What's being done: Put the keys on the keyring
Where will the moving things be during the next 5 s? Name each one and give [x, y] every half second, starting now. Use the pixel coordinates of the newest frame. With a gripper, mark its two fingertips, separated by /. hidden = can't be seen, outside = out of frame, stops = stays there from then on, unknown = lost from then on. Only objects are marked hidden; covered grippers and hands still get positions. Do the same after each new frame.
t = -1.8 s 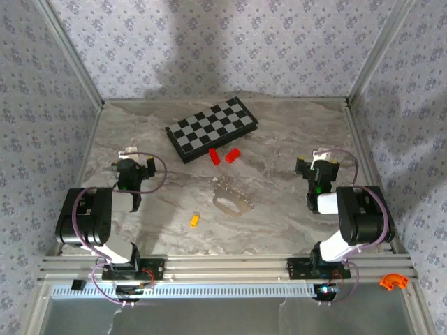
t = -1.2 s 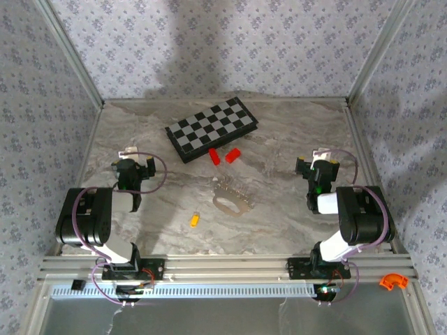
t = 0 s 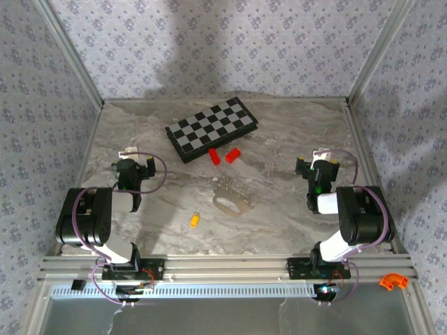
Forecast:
robot's left gripper: [122, 162]/[146, 158] [122, 162]/[146, 158] [122, 162]/[146, 158] [122, 162]/[146, 158] [122, 162]/[146, 158] [122, 162]/[146, 158] [124, 160]/[149, 157] [142, 163]/[166, 161] [156, 184]/[177, 180] [156, 189]/[177, 184] [156, 189]/[177, 184]
robot's right gripper: [305, 158]/[329, 162] [305, 158]/[329, 162] [305, 158]/[329, 162] [305, 158]/[329, 162] [305, 158]/[329, 162] [305, 158]/[329, 162] [303, 156]/[328, 159] [293, 146]/[319, 152] [231, 202]/[250, 189] [208, 212]/[219, 202] [203, 209]/[212, 202]

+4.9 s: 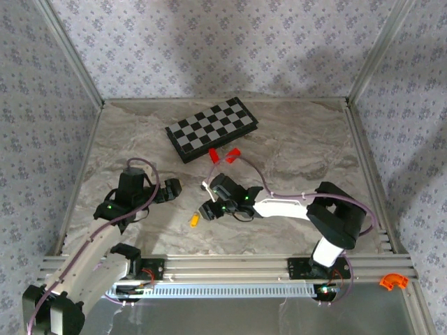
metal keyring plate with rings: [232, 199] [232, 199] [232, 199] [232, 199] [231, 199] [231, 199] [230, 198] [229, 197] [229, 198] [230, 204] [231, 208]
robot's left gripper: [156, 189]/[177, 184] [156, 189]/[177, 184] [156, 189]/[177, 184] [155, 189]/[176, 184] [155, 188]/[176, 183] [154, 188]/[176, 183] [154, 187]/[175, 182] [154, 186]/[176, 181] [154, 186]/[176, 181] [156, 186]/[177, 181] [165, 187]/[184, 184]
robot's right gripper: [203, 210]/[212, 203] [206, 196]/[215, 191] [208, 191]/[215, 187] [208, 191]/[216, 187] [211, 189]/[217, 187] [209, 190]/[217, 186] [212, 188]/[219, 184] [212, 185]/[220, 180] [213, 181]/[220, 178] [213, 180]/[218, 178] [215, 197]/[222, 194]

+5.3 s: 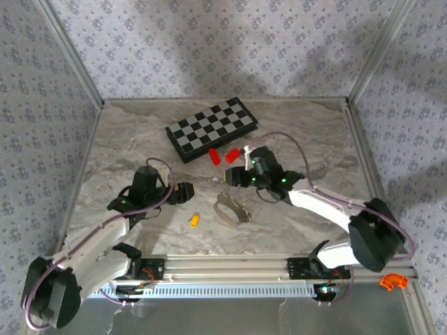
robot's left gripper: [177, 190]/[192, 188] [202, 191]/[215, 195] [216, 187]/[225, 196] [213, 191]/[220, 198] [214, 193]/[220, 199] [216, 193]/[219, 197] [218, 196]/[219, 197] [221, 199]/[221, 199] [227, 193]/[227, 193] [229, 190]/[229, 190] [232, 190]/[232, 190]
robot's right gripper: [226, 175]/[238, 174] [249, 179]/[263, 179] [253, 180]/[266, 180] [255, 178]/[268, 179] [255, 178]/[268, 179] [256, 178]/[269, 178] [262, 174]/[276, 175] [265, 173]/[279, 173] [270, 171]/[283, 170] [267, 179]/[280, 175] [262, 185]/[274, 176]

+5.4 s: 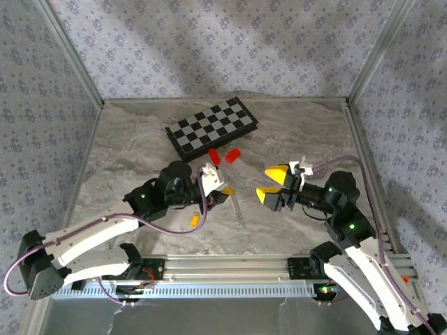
metal keyring plate with rings: [236, 208] [233, 217] [228, 212] [228, 216] [232, 219] [236, 219] [234, 217] [229, 214] [233, 217] stops
robot's left gripper: [232, 191]/[232, 191] [234, 201]/[234, 201] [234, 202]/[234, 203] [234, 207]/[234, 207] [234, 209]/[234, 209] [234, 209]/[234, 209] [234, 208]/[234, 208] [229, 197]/[230, 203] [228, 199]/[229, 205] [230, 205]/[230, 205] [233, 205]/[233, 206]
robot's right gripper: [257, 188]/[265, 172] [251, 198]/[253, 181] [242, 218]/[243, 200] [237, 216]/[239, 203] [237, 214]/[238, 206] [236, 211]/[236, 206] [235, 210]/[235, 210] [234, 205]/[234, 205] [234, 207]/[234, 206] [233, 206]/[233, 206] [238, 213]/[242, 199]

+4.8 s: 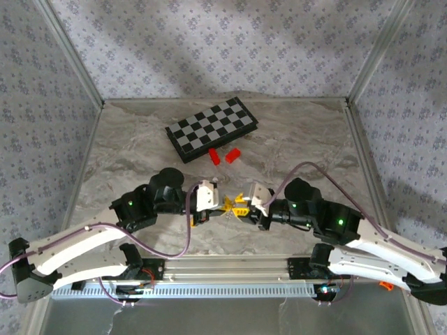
robot's left gripper: [231, 204]/[231, 204] [236, 204]/[236, 204] [237, 205]/[237, 205] [237, 205]/[237, 205] [232, 191]/[234, 202] [230, 199]/[231, 209] [231, 203]/[231, 207] stops
robot's right gripper: [233, 209]/[235, 202] [241, 215]/[245, 200] [239, 212]/[241, 201] [238, 206]/[238, 206] [238, 201]/[239, 201] [236, 203]/[236, 203] [234, 207]/[234, 207] [234, 213]/[237, 201] [235, 214]/[237, 202] [234, 209]/[236, 203] [233, 207]/[233, 205]

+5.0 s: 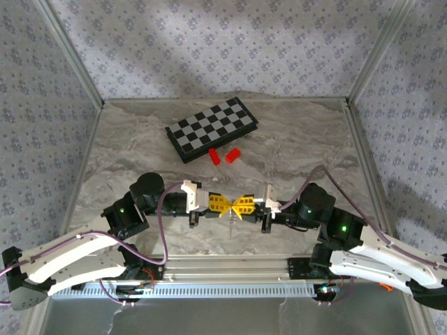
metal keyring plate with rings: [232, 218] [232, 219] [231, 220] [231, 221] [228, 218] [225, 215] [214, 214] [199, 216] [194, 219] stops
robot's left gripper: [231, 205]/[231, 205] [229, 203]/[230, 211] [229, 204]/[229, 211] [230, 204]/[230, 210] [229, 207]/[229, 208] [228, 202]/[228, 203] [208, 203]/[208, 203] [194, 204]/[194, 204] [189, 205]/[189, 205] stops
robot's right gripper: [233, 207]/[233, 205] [235, 207]/[235, 206] [233, 211]/[233, 211] [232, 210]/[232, 210] [231, 209]/[231, 209] [233, 214]/[239, 191] [237, 190]/[250, 179] [216, 211]/[226, 205] [198, 209]/[206, 205] [192, 212]/[198, 209] [195, 214]/[198, 212]

